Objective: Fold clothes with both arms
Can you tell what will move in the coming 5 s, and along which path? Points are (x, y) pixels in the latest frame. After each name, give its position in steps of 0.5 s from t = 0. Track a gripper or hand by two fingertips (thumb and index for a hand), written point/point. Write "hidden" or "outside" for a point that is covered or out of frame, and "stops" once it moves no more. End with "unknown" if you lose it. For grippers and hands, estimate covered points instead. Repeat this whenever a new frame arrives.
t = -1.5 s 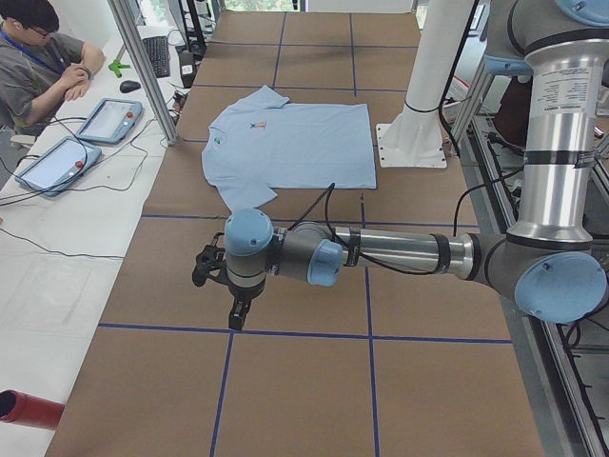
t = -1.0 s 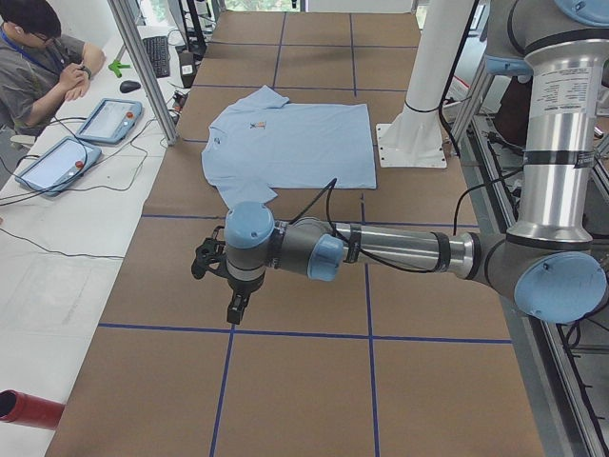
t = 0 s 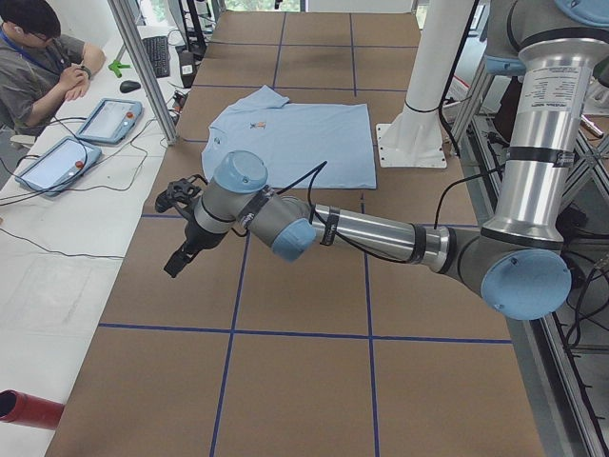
robot's left gripper: (171, 272)/(196, 248) (163, 261)/(186, 235) (168, 259)/(190, 233) stops
robot's right gripper: (276, 11)/(271, 2) (263, 28)/(261, 20) (252, 60)/(253, 53) (257, 81)/(258, 75) (262, 89)/(263, 84) (264, 91)/(264, 85) (264, 90)/(264, 89) (262, 89)/(262, 89) (257, 88)/(257, 87) (256, 98)/(256, 98) (253, 113)/(253, 113)

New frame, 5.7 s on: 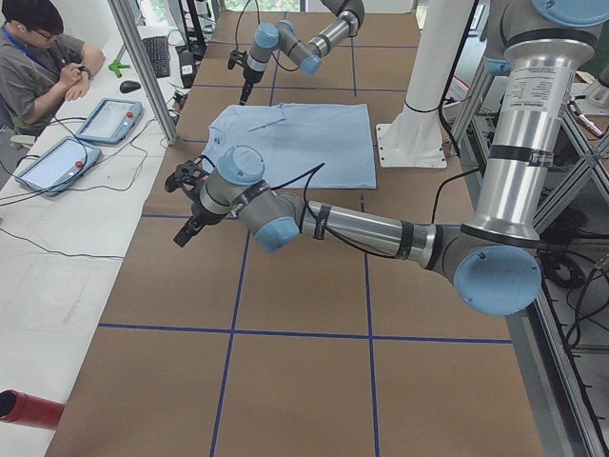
robot's left gripper: (187, 236)/(208, 214) (217, 212)/(226, 190) (233, 206)/(234, 193) (233, 213)/(234, 200) (235, 214)/(237, 202) (236, 214)/(237, 204) (235, 216)/(237, 207) (235, 217)/(237, 207) (235, 217)/(237, 207) (235, 216)/(237, 207) (236, 210)/(236, 209)
robot's right gripper: (240, 101)/(243, 90) (230, 61)/(231, 51) (232, 42)/(233, 33) stops

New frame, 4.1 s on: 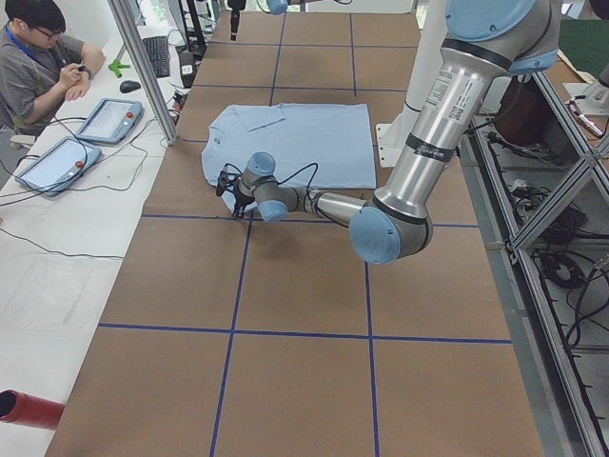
robot's left gripper: (235, 217)/(237, 207) (235, 216)/(237, 207) (236, 208)/(236, 207) (240, 181)/(240, 180) (249, 159)/(249, 158) (246, 159)/(246, 158) (247, 157)/(251, 146) (256, 152)/(265, 135) (273, 157)/(279, 138) (309, 167)/(310, 148) (341, 175)/(338, 159)
robot's right gripper: (234, 42)/(235, 33) (234, 42)/(235, 33) (234, 41)/(235, 33) (234, 42)/(235, 33) (234, 42)/(235, 33) (235, 43)/(236, 34) (241, 47)/(242, 39) (252, 50)/(255, 43) (281, 78)/(283, 70) (320, 92)/(323, 85) (346, 96)/(349, 90)

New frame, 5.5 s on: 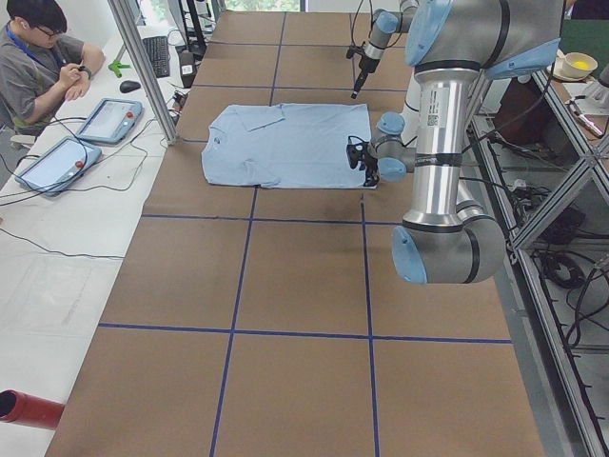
robot's left gripper: (363, 185)/(359, 170) (375, 187)/(371, 173) (377, 188)/(373, 174) (376, 190)/(372, 176) (377, 190)/(373, 178) (375, 186)/(374, 181) (373, 181)/(373, 181) stops
robot's right gripper: (353, 99)/(356, 94) (353, 99)/(356, 94) (353, 99)/(356, 93) (353, 99)/(356, 93) (353, 99)/(356, 93) (353, 99)/(356, 93) (357, 101)/(360, 98) (360, 105)/(363, 101) stops

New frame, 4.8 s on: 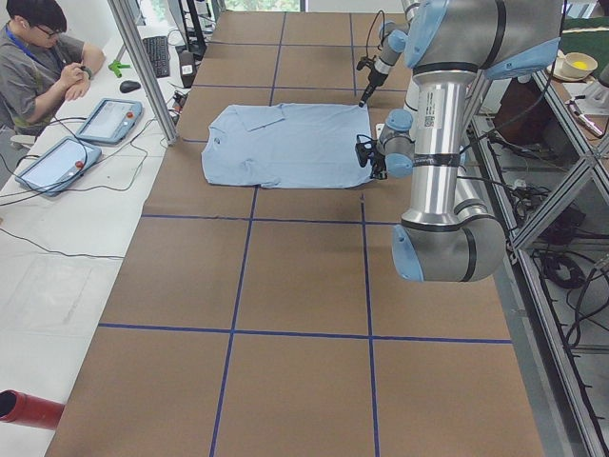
light blue t-shirt: (289, 147) (289, 147) (289, 147) (289, 147) (289, 147) (289, 147) (292, 146) (297, 143) (302, 141) (296, 145) (286, 149)
human hand on the left: (76, 65)/(82, 69) (76, 65)/(82, 69) (76, 65)/(82, 69) (76, 65)/(82, 69) (76, 65)/(82, 69) (76, 65)/(82, 69) (72, 65)/(78, 67) (65, 65)/(70, 65) (58, 65)/(63, 62) (31, 47)/(33, 43) (11, 26)/(11, 21)
human hand on the right: (68, 90)/(66, 99) (68, 90)/(66, 99) (68, 90)/(66, 99) (68, 90)/(66, 99) (68, 90)/(66, 99) (68, 90)/(66, 99) (68, 91)/(66, 99) (68, 91)/(66, 100) (68, 91)/(67, 100) (62, 82)/(65, 90) (53, 57)/(59, 67)
robot's left gripper: (373, 177)/(372, 177) (373, 176)/(372, 176) (373, 174)/(373, 174) (373, 174)/(373, 174) (373, 175)/(373, 174) (373, 175)/(373, 174) (373, 174)/(373, 174) (376, 160)/(376, 160) (389, 127)/(389, 126) (351, 120)/(351, 120) (293, 133)/(293, 133)
robot's right gripper: (360, 108)/(363, 104) (361, 106)/(361, 106) (362, 105)/(362, 105) (361, 106)/(364, 100) (361, 108)/(365, 101) (362, 110)/(365, 105) (362, 108)/(362, 107) (362, 94)/(362, 94) (369, 70)/(369, 70) (344, 66)/(345, 66) (307, 70)/(307, 70)

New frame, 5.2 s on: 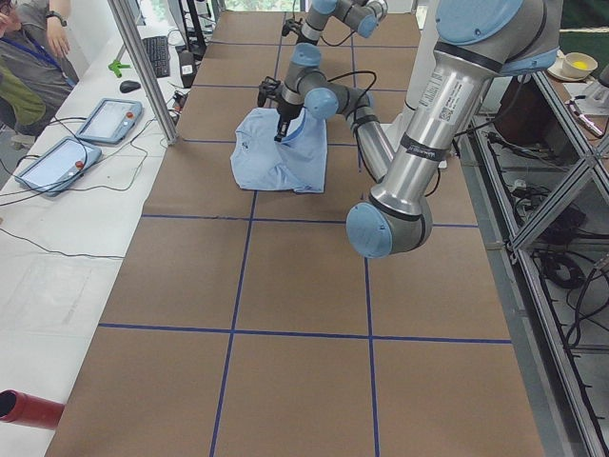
light blue t-shirt: (282, 150) (278, 151) (276, 151) (275, 151) (274, 151) (274, 151) (274, 151) (274, 151) (273, 154) (268, 162) (265, 169)
robot's left gripper: (277, 142)/(277, 142) (247, 164)/(248, 164) (237, 178)/(237, 177) (233, 182)/(234, 178) (248, 173)/(257, 157) (284, 179)/(291, 160) (298, 192)/(302, 177) (305, 194)/(307, 182) (307, 188)/(307, 188) (298, 196)/(298, 196) (244, 217)/(244, 217)
robot's right gripper: (292, 77)/(292, 76) (266, 94)/(266, 94) (260, 103)/(260, 103) (258, 105)/(259, 103) (257, 105)/(261, 96) (261, 104)/(265, 93) (263, 103)/(266, 92) stops

